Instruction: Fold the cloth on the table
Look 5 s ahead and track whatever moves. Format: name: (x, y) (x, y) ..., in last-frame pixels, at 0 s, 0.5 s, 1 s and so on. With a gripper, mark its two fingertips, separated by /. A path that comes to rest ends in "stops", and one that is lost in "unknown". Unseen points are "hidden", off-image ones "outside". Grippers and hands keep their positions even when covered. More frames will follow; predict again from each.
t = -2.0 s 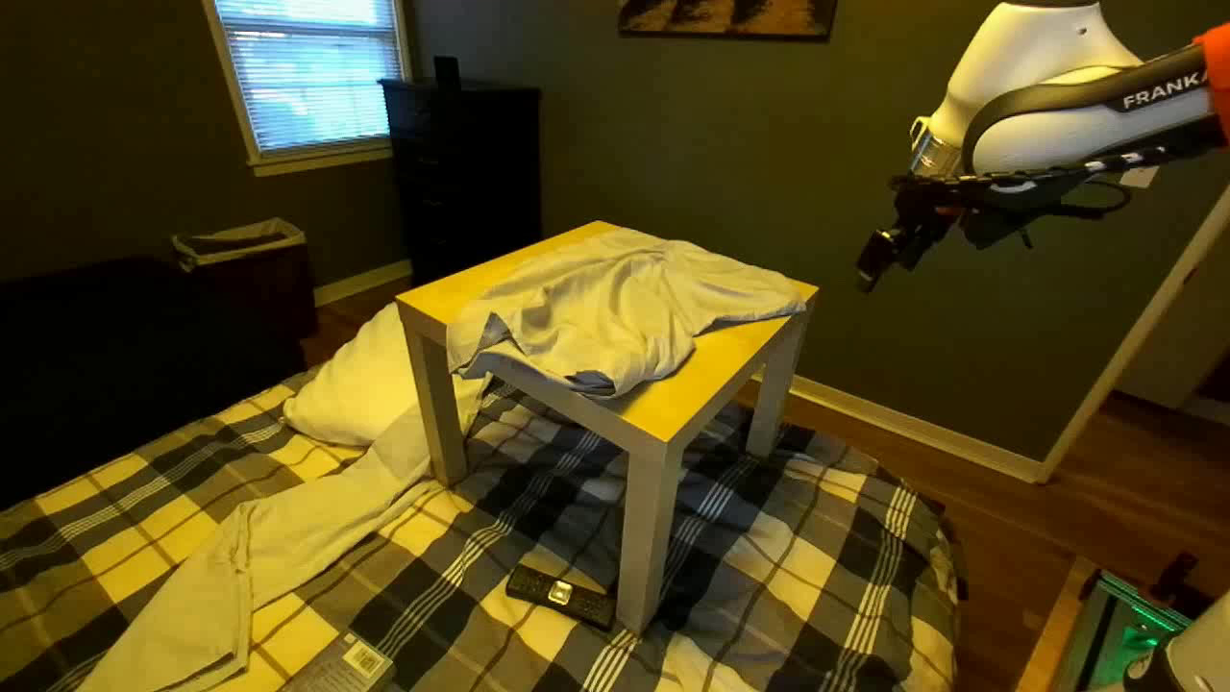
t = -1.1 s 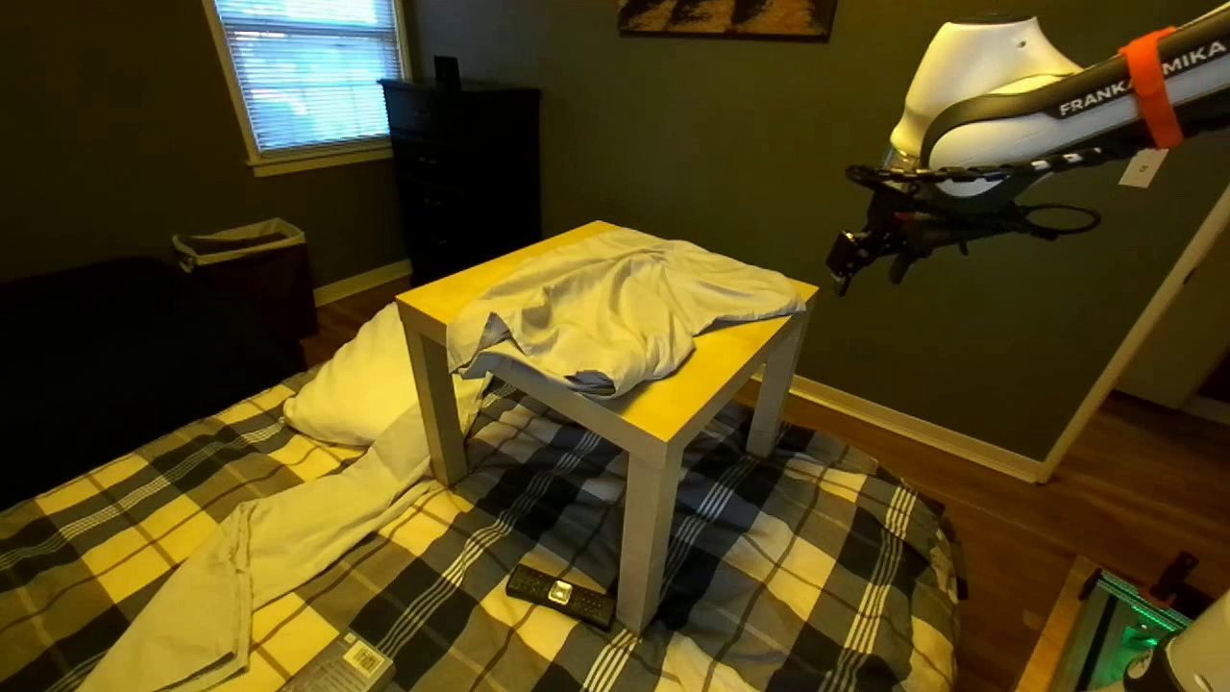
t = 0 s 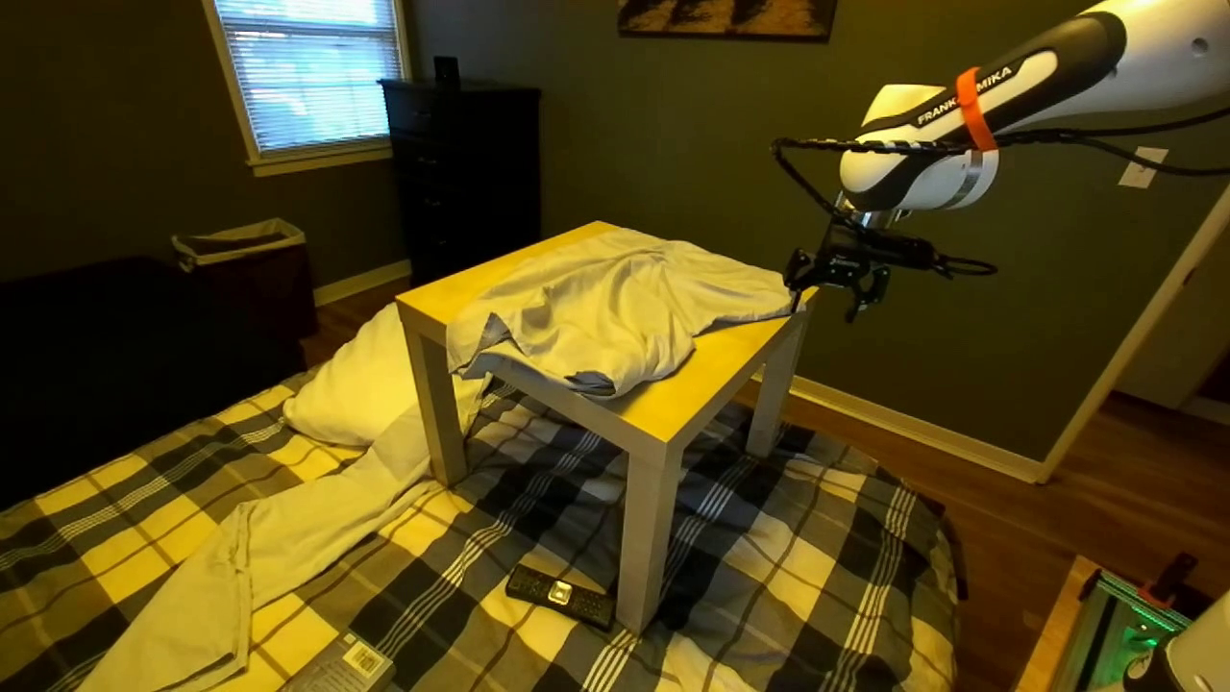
light grey cloth: (613, 308) (613, 308) (613, 308) (613, 308) (613, 308) (613, 308) (616, 308) (628, 312) (642, 318) stops
gripper: (846, 321)/(794, 312) (829, 312)/(780, 291) (817, 318)/(773, 293) (800, 321)/(771, 303) (799, 313)/(775, 297) (799, 310)/(791, 305) (800, 298)/(791, 292) (803, 275)/(802, 275) (856, 278)/(855, 278) (862, 267)/(861, 267) (783, 236)/(782, 236)

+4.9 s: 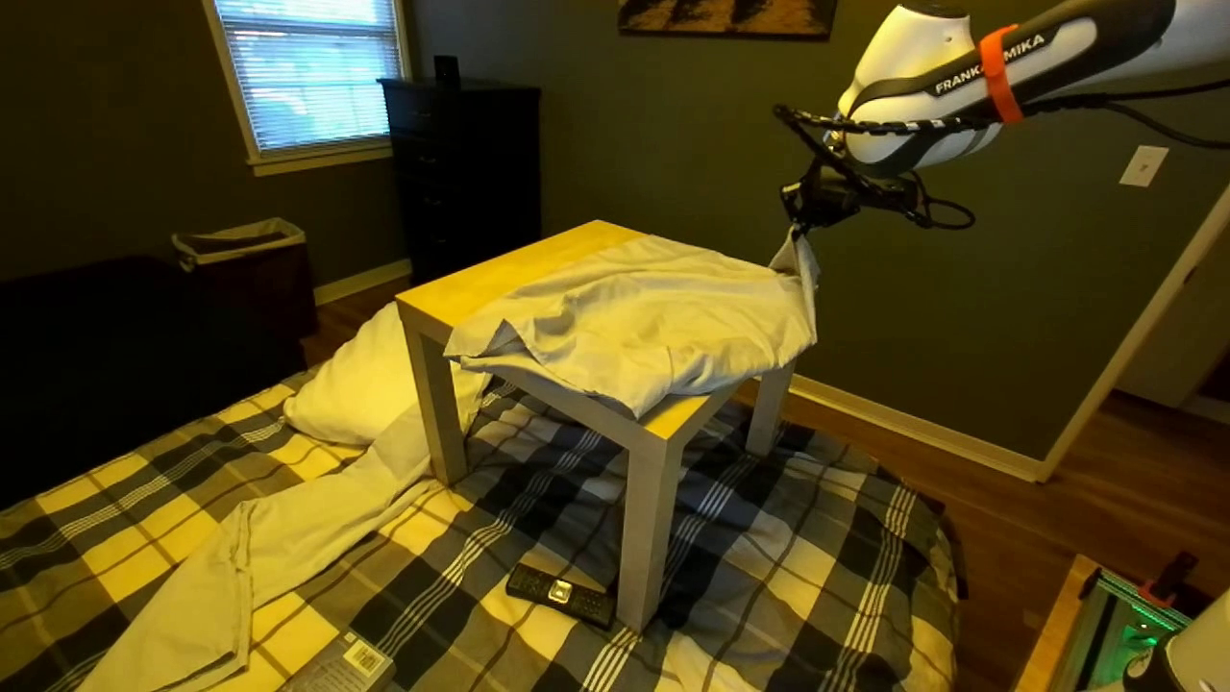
light grey cloth: (640, 317) (628, 316) (620, 315) (617, 313) (609, 315) stops
gripper: (796, 241)/(795, 240) (710, 203)/(709, 202) (667, 207)/(667, 207) (673, 194)/(672, 194) (653, 196)/(653, 195) (653, 220)/(651, 219) (672, 197)/(647, 188) (690, 165)/(645, 155) (699, 165)/(652, 154) (717, 202)/(668, 193) (725, 213)/(675, 205)

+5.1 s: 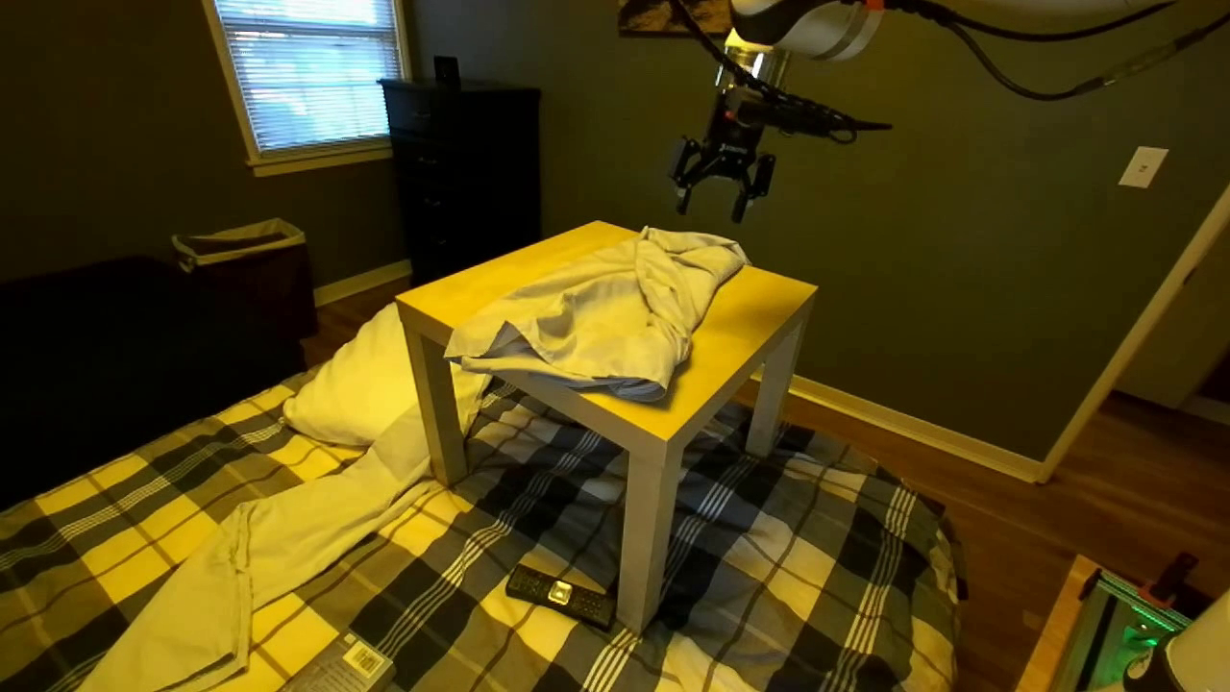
gripper: (733, 221)/(683, 215) (774, 224)/(721, 210) (766, 231)/(715, 202) (779, 267)/(726, 247) (766, 316)/(713, 286) (743, 377)/(689, 346) (697, 389)/(648, 355) (681, 386)/(643, 360) (670, 398)/(644, 381) (647, 374)/(646, 373) (670, 354)/(670, 353)

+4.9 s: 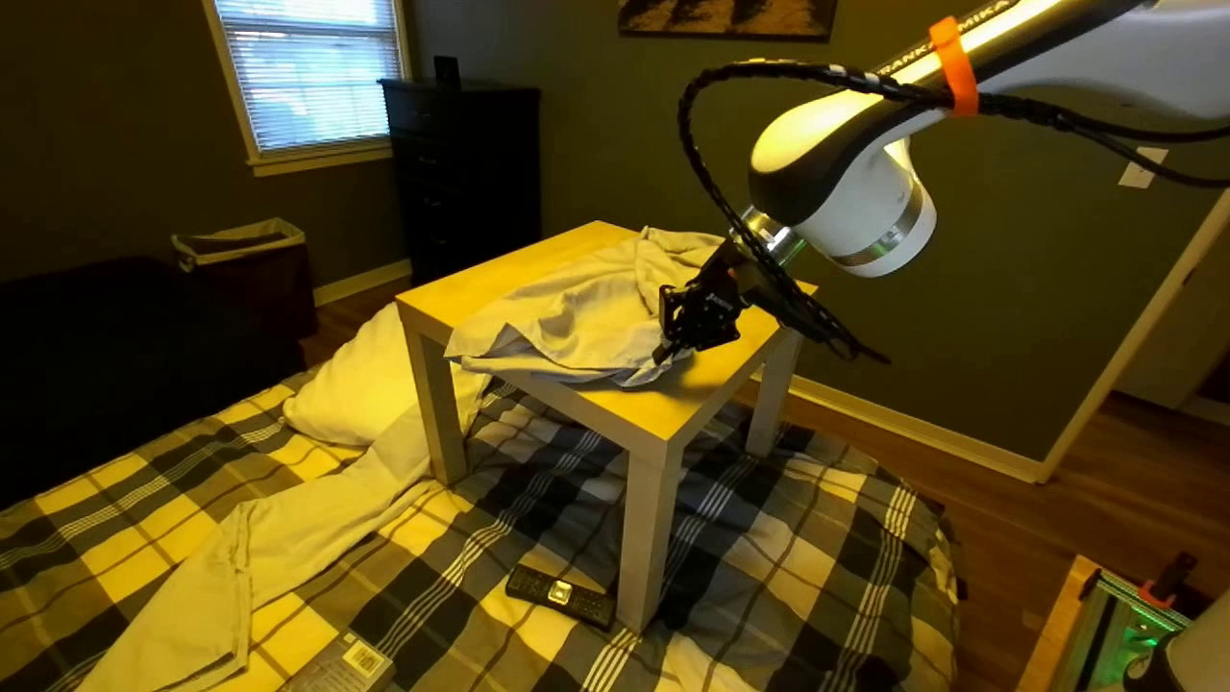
light grey cloth: (603, 309) (609, 306) (628, 309) (612, 318) (597, 325) (592, 326) (588, 327) stops
gripper: (657, 363)/(656, 363) (715, 294)/(715, 293) (740, 246)/(739, 246) (627, 277)/(626, 278) (526, 303)/(526, 303) (522, 301)/(521, 302) (486, 288)/(485, 288) (462, 286)/(462, 287) (452, 324)/(451, 324) (460, 297)/(442, 305) (544, 153)/(495, 166)

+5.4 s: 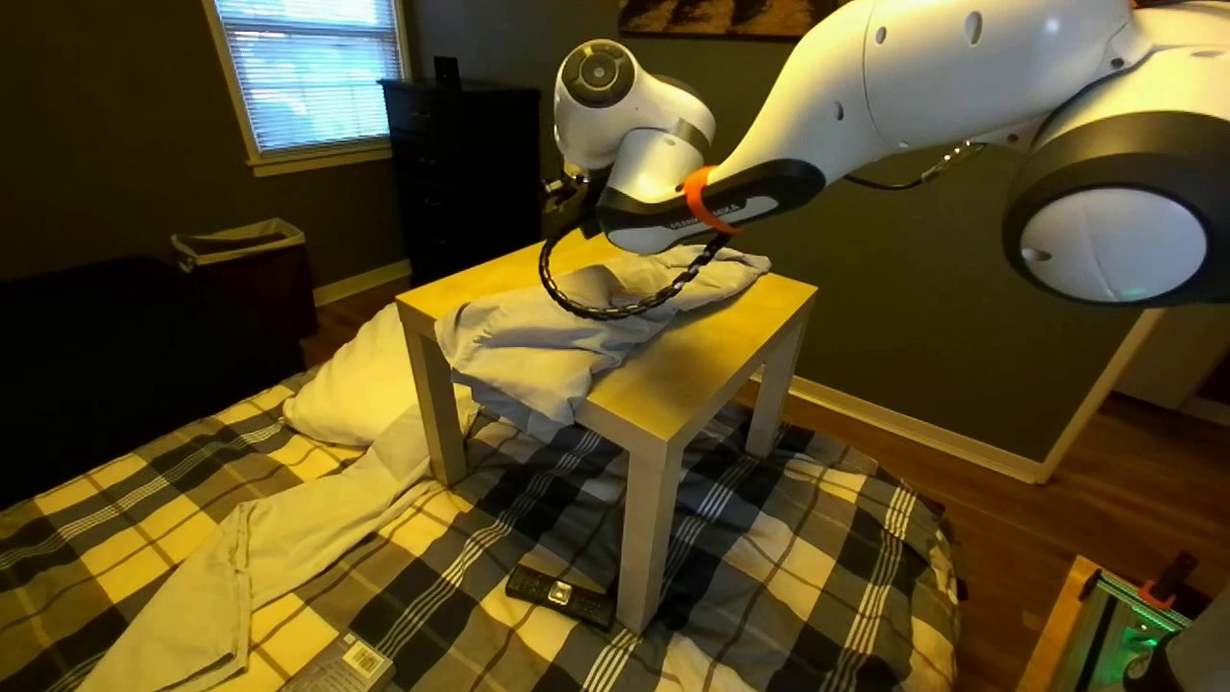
gripper: (605, 179)/(559, 203) (615, 193)/(571, 220) (653, 205)/(609, 234) (666, 243)/(620, 264) (651, 265)/(602, 277) (654, 284)/(620, 293) (635, 296)/(630, 297) (614, 280)/(614, 280) (558, 250)/(557, 250) (528, 262)/(528, 262) (535, 281)/(532, 281)

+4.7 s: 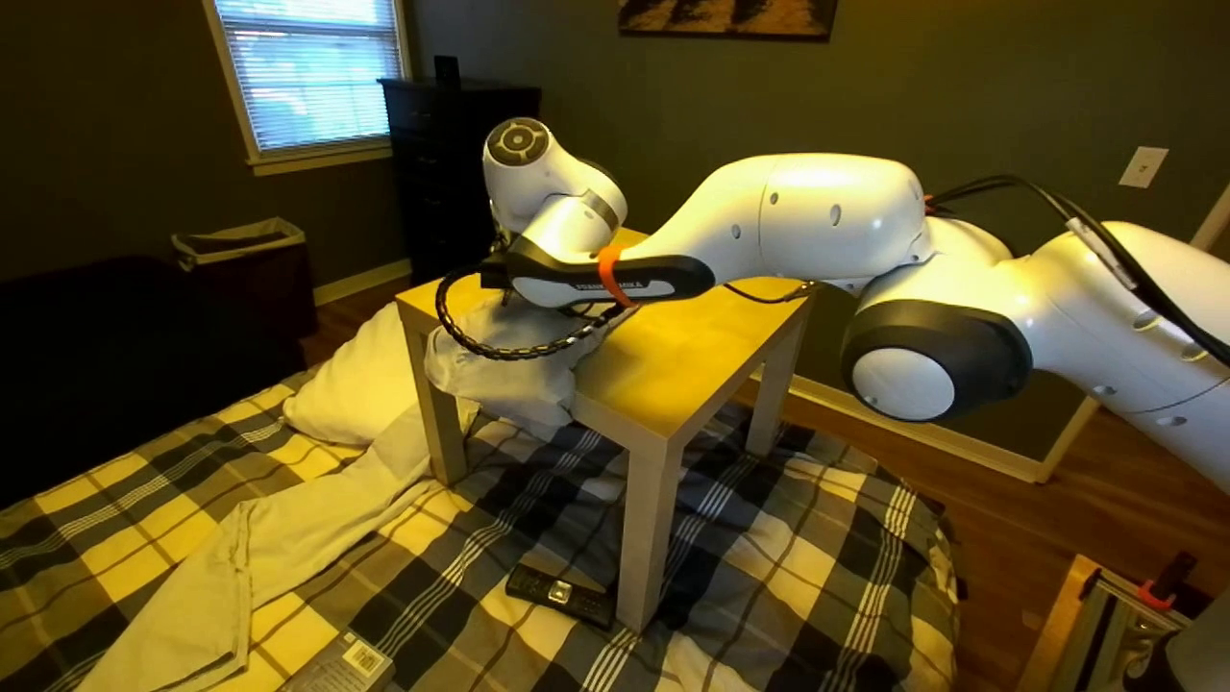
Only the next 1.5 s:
gripper: (530, 273)/(530, 273) (543, 271)/(529, 271) (602, 172)/(560, 177) (638, 129)/(590, 152)

